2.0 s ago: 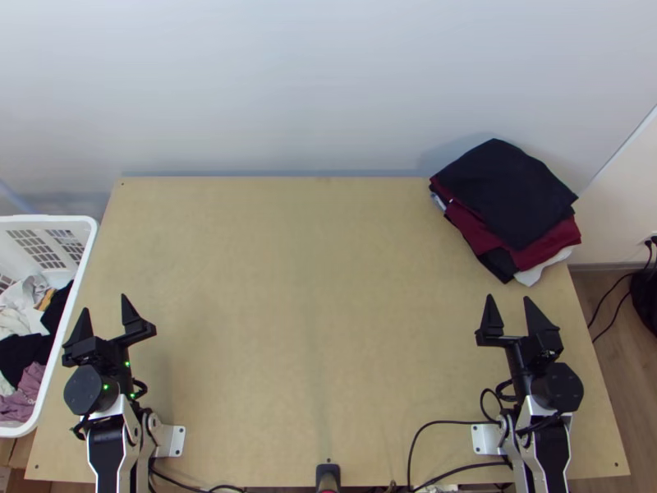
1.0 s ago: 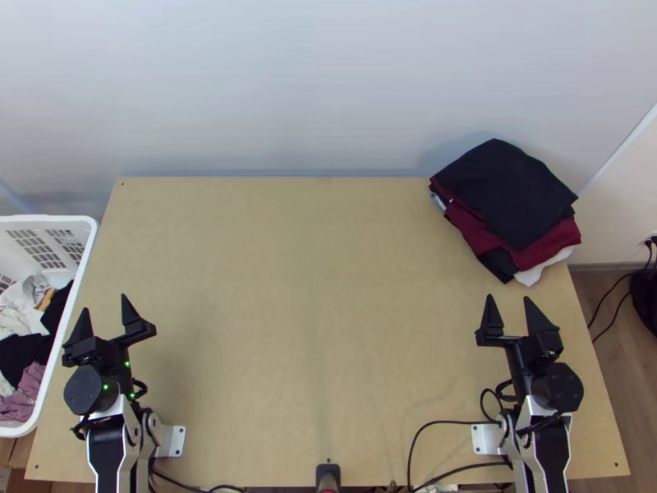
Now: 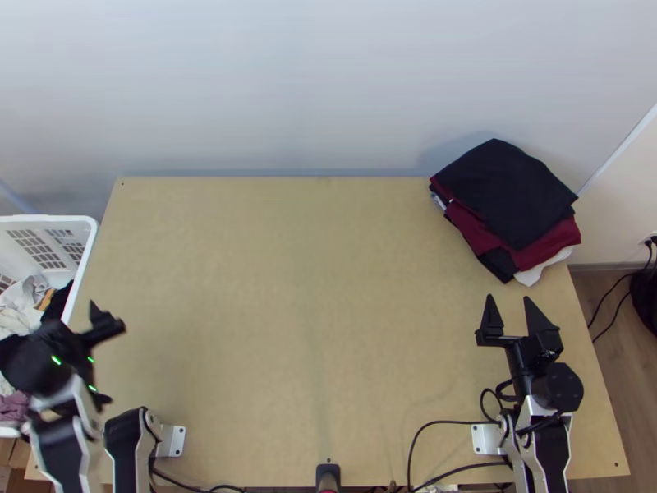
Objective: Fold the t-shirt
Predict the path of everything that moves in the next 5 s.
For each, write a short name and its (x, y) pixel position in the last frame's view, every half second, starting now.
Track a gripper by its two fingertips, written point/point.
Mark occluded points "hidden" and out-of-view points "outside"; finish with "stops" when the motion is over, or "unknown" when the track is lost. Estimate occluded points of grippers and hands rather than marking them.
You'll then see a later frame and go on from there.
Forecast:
mauve t-shirt: (18, 395) (18, 395) (18, 395) (18, 395) (18, 395) (18, 395) (17, 390) (14, 365) (19, 343) (27, 278) (82, 249)
robot's left gripper: (75, 307)/(75, 307) (17, 286)/(17, 286) (10, 325)/(10, 325) (22, 353)/(22, 353) (32, 362)/(32, 362) (37, 364)/(37, 364) (36, 364)/(36, 364) outside outside outside (34, 109)/(34, 109)

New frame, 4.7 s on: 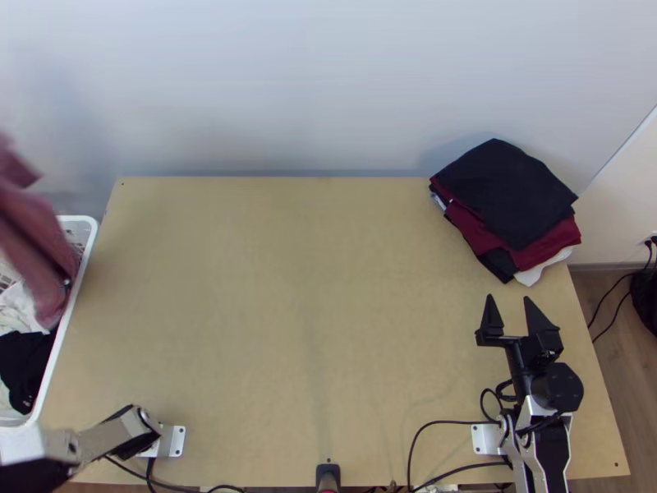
mauve t-shirt: (31, 241) (116, 254) (193, 269) (234, 297) (279, 291) stops
robot's left gripper: outside (125, 137)/(125, 137) (288, 239)/(288, 239) (383, 276)/(383, 276) (433, 258)/(433, 258) (381, 199)/(381, 199) (241, 220)/(241, 220) (188, 325)/(188, 325) (170, 340)/(170, 340) (181, 347)/(181, 347) (186, 338)/(186, 338)

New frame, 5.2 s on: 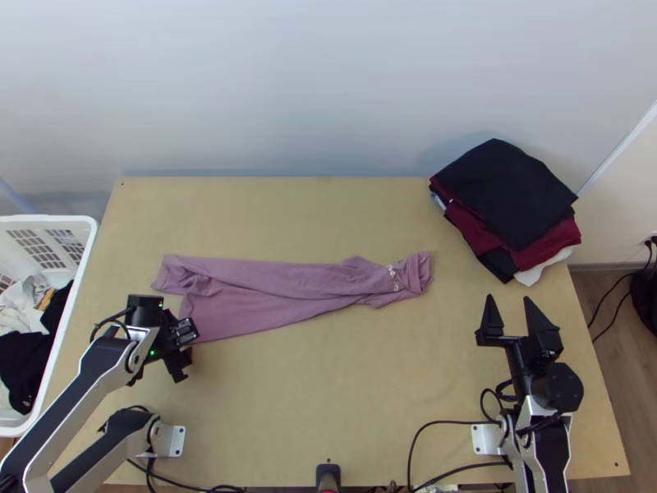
mauve t-shirt: (281, 291) (282, 290) (285, 279) (281, 268) (279, 264) (278, 264) (277, 264) (277, 264) (277, 264) (278, 263) (283, 260)
robot's left gripper: (187, 335)/(187, 335) (189, 331)/(189, 331) (177, 242)/(177, 242) (188, 216)/(188, 216) (187, 199)/(187, 199) (183, 219)/(217, 220) stops
robot's right gripper: (509, 294)/(509, 294) (509, 294)/(509, 294) (509, 294)/(509, 294) (503, 294)/(503, 294) (491, 295)/(491, 295) (491, 293)/(491, 293) (444, 290)/(444, 290) (415, 272)/(415, 272) (389, 263)/(389, 263) (387, 249)/(387, 249) (407, 207)/(407, 207)

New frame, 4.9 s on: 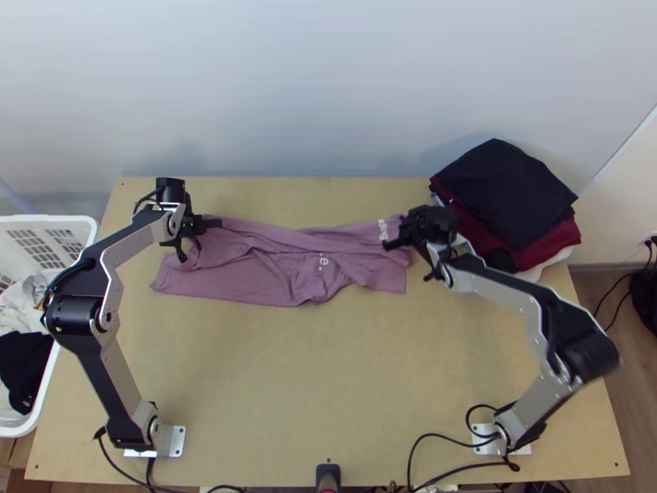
mauve t-shirt: (282, 260) (284, 258) (285, 257) (285, 257) (285, 257) (285, 257) (287, 255) (282, 228) (299, 175) (311, 122) (334, 187)
robot's left gripper: (182, 224)/(216, 223) (183, 225)/(217, 223) (184, 227)/(218, 225) (195, 226)/(206, 226) (184, 227)/(218, 225) (196, 226)/(207, 226) (191, 217)/(203, 216) (165, 138)/(180, 137) (107, 78)/(145, 72) (48, 18)/(72, 14) outside
robot's right gripper: (403, 212)/(403, 212) (410, 194)/(410, 194) (430, 206)/(430, 206) (426, 234)/(426, 234) (420, 236)/(420, 236) (407, 238)/(407, 238) (420, 217)/(420, 217) (442, 166)/(442, 166) (485, 68)/(485, 68) outside outside

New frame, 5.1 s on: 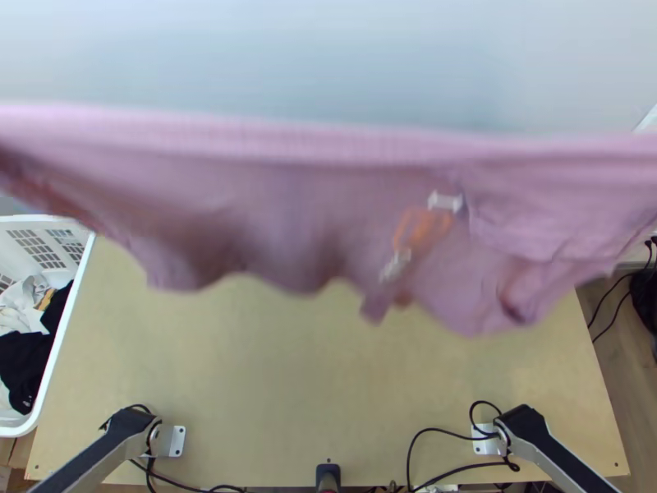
mauve t-shirt: (339, 205) (332, 247) (325, 288) (318, 310) (312, 300) (308, 294) stops
robot's left gripper: outside (8, 233)/(46, 228) (131, 248)/(175, 243) (168, 232)/(180, 228) (173, 219)/(204, 207) (192, 209)/(192, 209) (188, 210)/(188, 210) (174, 214)/(174, 214) (152, 248)/(152, 248) (147, 252)/(147, 252) (145, 257)/(145, 257)
robot's right gripper: outside (653, 229)/(653, 229) (499, 215)/(499, 215) (422, 200)/(422, 200) (410, 179)/(410, 179) (407, 178)/(407, 178) (394, 185)/(394, 185) (433, 252)/(433, 252) (445, 315)/(445, 315) (436, 345)/(436, 345) (428, 348)/(428, 348)

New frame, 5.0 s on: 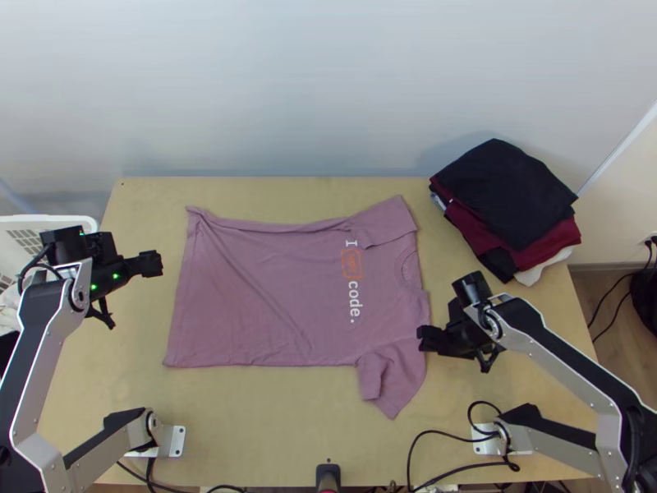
mauve t-shirt: (306, 292) (306, 292) (306, 292) (306, 292) (307, 291) (308, 289) (307, 273) (301, 231) (294, 187) (301, 171) (328, 189)
robot's left gripper: (145, 257)/(145, 257) (144, 284)/(144, 284) (152, 355)/(152, 355) (168, 361)/(168, 361) (172, 364)/(172, 364) (177, 352)/(177, 352) (170, 304)/(170, 304) (144, 212)/(144, 212) (114, 147)/(114, 147) (55, 77)/(55, 77) outside
robot's right gripper: (428, 348)/(428, 348) (418, 349)/(418, 349) (417, 347)/(417, 347) (418, 347)/(418, 347) (418, 348)/(418, 348) (422, 347)/(422, 347) (424, 315)/(424, 315) (443, 223)/(443, 223) (451, 150)/(451, 150) (488, 82)/(488, 82) (638, 105)/(638, 105)

